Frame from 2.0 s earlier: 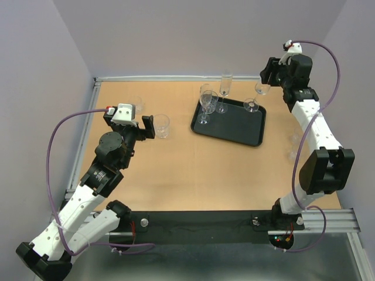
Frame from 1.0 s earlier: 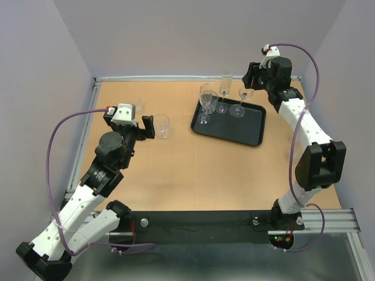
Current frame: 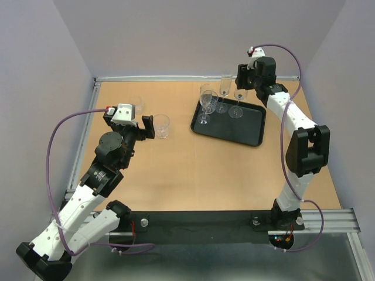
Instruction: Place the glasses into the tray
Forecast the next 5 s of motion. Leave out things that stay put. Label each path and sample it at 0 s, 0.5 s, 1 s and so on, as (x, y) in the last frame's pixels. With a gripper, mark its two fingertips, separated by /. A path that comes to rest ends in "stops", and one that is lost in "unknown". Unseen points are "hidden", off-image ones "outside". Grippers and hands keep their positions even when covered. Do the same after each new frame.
robot's right gripper: (236, 80)/(247, 79) (236, 79)/(246, 77) (236, 79)/(247, 77) (235, 79)/(249, 77) (239, 69)/(256, 66) (245, 73)/(262, 65) (271, 93)/(288, 88) (283, 110)/(300, 109) (300, 123)/(313, 126) (306, 133)/(314, 135) (305, 137)/(307, 137)

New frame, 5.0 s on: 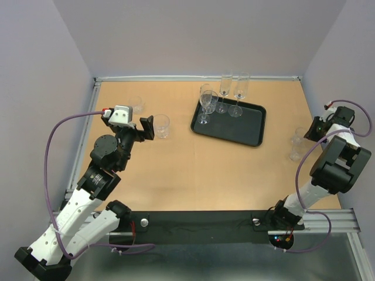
small clear glass: (299, 136) (290, 128) (277, 117) (264, 108) (249, 107) stops
robot's right gripper: (305, 137)/(308, 138) (305, 130)/(305, 130) (295, 118)/(295, 118) (264, 105)/(265, 105) (254, 104)/(254, 104) (256, 104)/(256, 104) (251, 105)/(258, 104) (253, 102)/(263, 100) (257, 102)/(269, 98) (262, 109)/(275, 105) (257, 125)/(269, 119)

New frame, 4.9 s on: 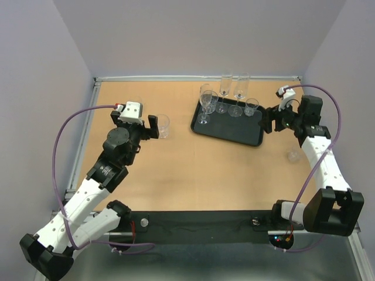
robot's left gripper: (133, 113)/(156, 117) (135, 114)/(157, 117) (144, 119)/(165, 121) (148, 124)/(168, 123) (152, 129)/(170, 126) (154, 132)/(171, 128) (153, 132)/(161, 127) (151, 132)/(157, 126) (152, 131)/(158, 125) (154, 130)/(158, 125) (156, 128)/(158, 126)

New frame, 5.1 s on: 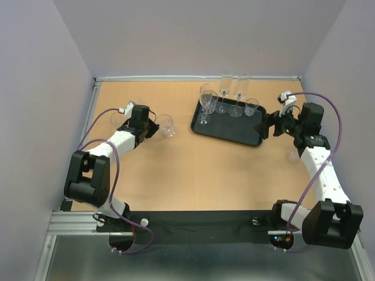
wide clear tumbler: (166, 125) (167, 123) (180, 125) (195, 132) (206, 134) (213, 129) (215, 124) stops
robot's left gripper: (157, 128)/(158, 127) (157, 126)/(157, 126) (169, 126)/(169, 126) (185, 131)/(186, 131) (196, 134)/(197, 134) (203, 130)/(203, 129) (205, 124)/(205, 124) (206, 122)/(206, 122) (205, 123)/(206, 123) (205, 123)/(208, 121) (206, 122)/(211, 119)

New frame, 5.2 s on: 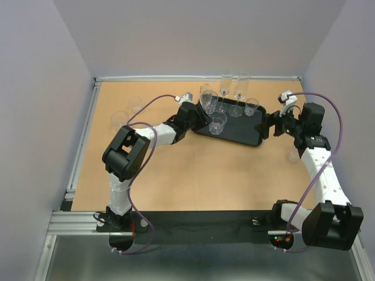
robot's left gripper: (205, 123)/(212, 119) (202, 120)/(216, 115) (197, 122)/(212, 118) (182, 116)/(198, 115) (145, 114)/(165, 114) (134, 119)/(155, 121) stops
robot's right gripper: (255, 126)/(271, 118) (255, 126)/(271, 118) (255, 126)/(271, 118) (255, 126)/(272, 117) (261, 125)/(279, 118) (264, 136)/(282, 129) (276, 141)/(295, 137) (284, 146)/(297, 144) (286, 150)/(295, 150) (289, 155)/(294, 154) (290, 153)/(290, 153)

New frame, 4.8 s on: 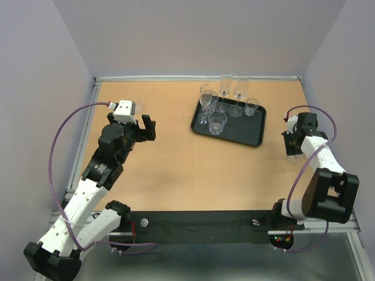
small clear glass: (294, 154) (291, 149) (277, 136) (264, 123) (259, 120) stops
robot's right gripper: (291, 154)/(291, 154) (286, 148)/(287, 148) (276, 136)/(276, 136) (265, 125)/(265, 125) (258, 122)/(258, 122) (257, 119)/(257, 119) (256, 119)/(258, 117) (254, 118)/(261, 112) (259, 122)/(271, 113) (272, 134)/(288, 126) (275, 143)/(292, 136)

